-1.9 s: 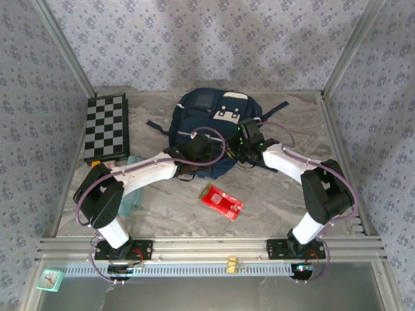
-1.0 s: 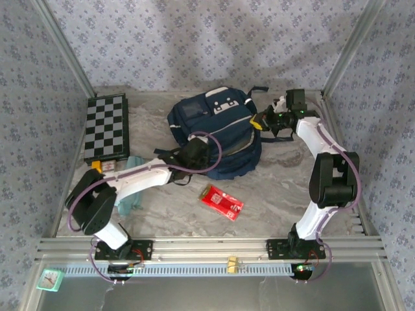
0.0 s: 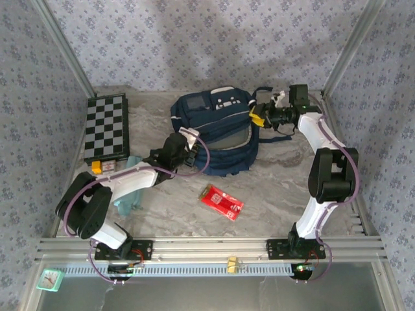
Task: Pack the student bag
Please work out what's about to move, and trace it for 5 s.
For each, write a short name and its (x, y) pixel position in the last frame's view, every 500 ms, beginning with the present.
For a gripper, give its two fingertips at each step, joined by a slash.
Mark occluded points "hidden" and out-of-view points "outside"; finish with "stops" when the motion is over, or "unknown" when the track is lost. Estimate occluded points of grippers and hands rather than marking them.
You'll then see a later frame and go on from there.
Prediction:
light teal fabric pouch: (130, 185) (130, 185) (130, 185) (130, 185) (130, 185) (130, 185) (130, 185) (130, 185) (145, 182) (153, 178) (153, 177)
robot's left gripper: (193, 146)/(193, 146) (193, 148)/(193, 148) (193, 147)/(194, 147) (198, 147)/(198, 147) (193, 138)/(193, 138) (184, 137)/(188, 138) (149, 152)/(162, 149) (116, 183)/(132, 169) (136, 188)/(152, 174) (129, 182)/(141, 166) (127, 191)/(140, 174)
robot's right gripper: (250, 114)/(253, 119) (227, 119)/(235, 130) (220, 133)/(221, 134) (237, 128)/(237, 129) (236, 127)/(236, 127) (228, 128)/(230, 129) (226, 148)/(237, 154) (198, 173)/(212, 174) (193, 171)/(207, 171) (169, 175)/(184, 172) (159, 185)/(172, 179)

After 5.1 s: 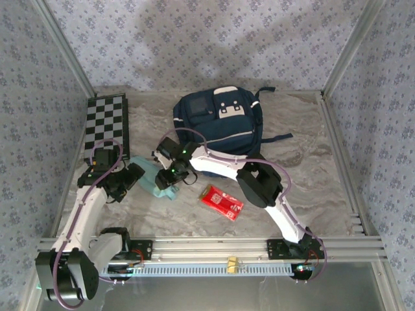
light teal fabric pouch: (153, 177) (161, 171) (214, 146) (265, 139) (269, 145) (267, 144) (253, 142) (239, 140) (230, 139) (229, 136) (232, 126)
robot's left gripper: (126, 191)/(140, 175) (122, 179)/(137, 164) (146, 150)/(165, 147) (202, 139)/(216, 152) (214, 138)/(224, 152) (219, 138)/(220, 138) (218, 117)/(218, 117) (218, 118)/(218, 118) (217, 117)/(217, 117) (214, 119)/(215, 119) (214, 120)/(214, 121)
robot's right gripper: (161, 186)/(171, 181) (177, 176)/(178, 176) (233, 146)/(234, 147) (273, 154)/(274, 155) (274, 158)/(274, 158) (275, 158)/(276, 158) (257, 162)/(258, 163) (230, 144)/(231, 144) (228, 145)/(237, 146) (226, 150)/(227, 151) (228, 144)/(232, 145)

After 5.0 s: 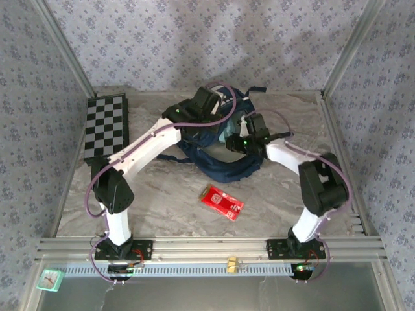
navy blue backpack: (222, 134) (220, 133) (219, 133) (219, 133) (219, 133) (219, 133) (219, 132) (218, 131) (215, 129) stops
robot's left gripper: (214, 120)/(214, 120) (214, 134)/(222, 136) (172, 144)/(183, 138) (178, 147)/(189, 138) (189, 145)/(196, 138) (186, 150)/(190, 143) (191, 146)/(195, 141) (197, 142)/(197, 141) (195, 143)/(195, 143) (197, 146)/(197, 146) (197, 146)/(197, 146)
robot's right gripper: (227, 144)/(231, 144) (250, 145)/(259, 147) (228, 160)/(238, 163) (226, 160)/(235, 164) (228, 158)/(236, 162) (230, 157)/(238, 161) (230, 159)/(238, 163) (234, 154)/(242, 158) (235, 137)/(244, 141) (227, 156)/(241, 157) (208, 161)/(216, 162)

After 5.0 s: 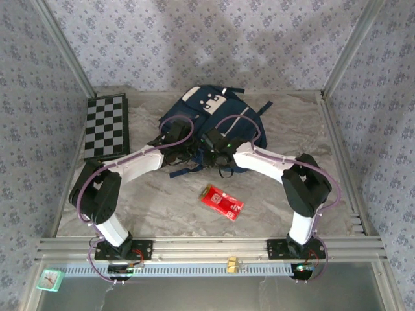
navy blue backpack: (213, 129) (213, 129) (213, 129) (212, 129) (211, 129) (207, 126) (207, 126) stops
robot's left gripper: (197, 146)/(197, 146) (197, 146)/(197, 145) (196, 144)/(196, 144) (193, 145)/(193, 145) (192, 145)/(192, 145) (190, 144)/(191, 144) (191, 142)/(191, 142) (192, 143)/(192, 142) (192, 142)/(192, 142) (185, 141)/(186, 141) (180, 142)/(180, 141)
robot's right gripper: (208, 161)/(216, 162) (211, 157)/(218, 157) (216, 157)/(218, 158) (232, 161)/(232, 161) (217, 162)/(223, 162) (210, 159)/(218, 157) (207, 155)/(215, 152) (207, 152)/(215, 151) (214, 149)/(214, 149) (224, 153)/(224, 153) (215, 158)/(216, 158)

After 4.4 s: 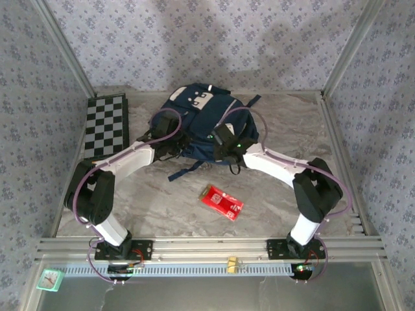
robot's left gripper: (188, 142)/(188, 141) (180, 142)/(181, 141) (179, 141)/(179, 141) (179, 140)/(179, 140) (177, 131)/(179, 130) (187, 153)/(191, 147) (192, 152)/(194, 146) (194, 148)/(197, 141) (201, 147)/(202, 145) (191, 145)/(192, 145) (175, 139)/(175, 139)
robot's right gripper: (224, 150)/(224, 150) (216, 158)/(216, 158) (212, 158)/(215, 157) (217, 155)/(217, 155) (204, 154)/(205, 154) (203, 156)/(203, 156) (204, 157)/(204, 156) (203, 157)/(204, 157) (205, 156)/(205, 156) (220, 154)/(220, 154) (215, 158)/(215, 158)

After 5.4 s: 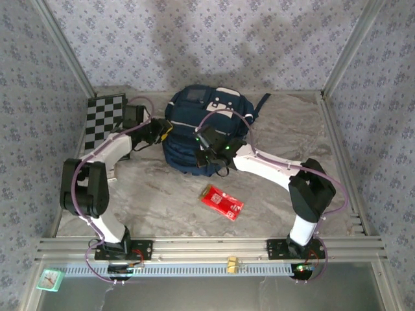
navy blue backpack: (205, 128) (205, 128) (203, 129) (201, 130) (195, 133) (194, 134) (194, 134) (195, 133) (202, 129) (210, 130) (214, 130)
robot's left gripper: (167, 133)/(171, 128) (185, 152)/(190, 143) (193, 150)/(193, 149) (175, 146)/(175, 146) (165, 141)/(165, 140) (157, 143)/(160, 138) (162, 155)/(168, 147) (169, 152)/(176, 144) (176, 143)/(184, 135) (180, 142)/(196, 133) (190, 155)/(211, 148)
robot's right gripper: (200, 156)/(200, 156) (200, 158)/(200, 158) (201, 157)/(201, 157) (220, 153)/(220, 153) (228, 141)/(228, 141) (227, 141)/(234, 141) (206, 132)/(216, 134) (206, 133)/(210, 133) (218, 129)/(218, 129) (224, 130)/(224, 130) (222, 130)/(222, 130)

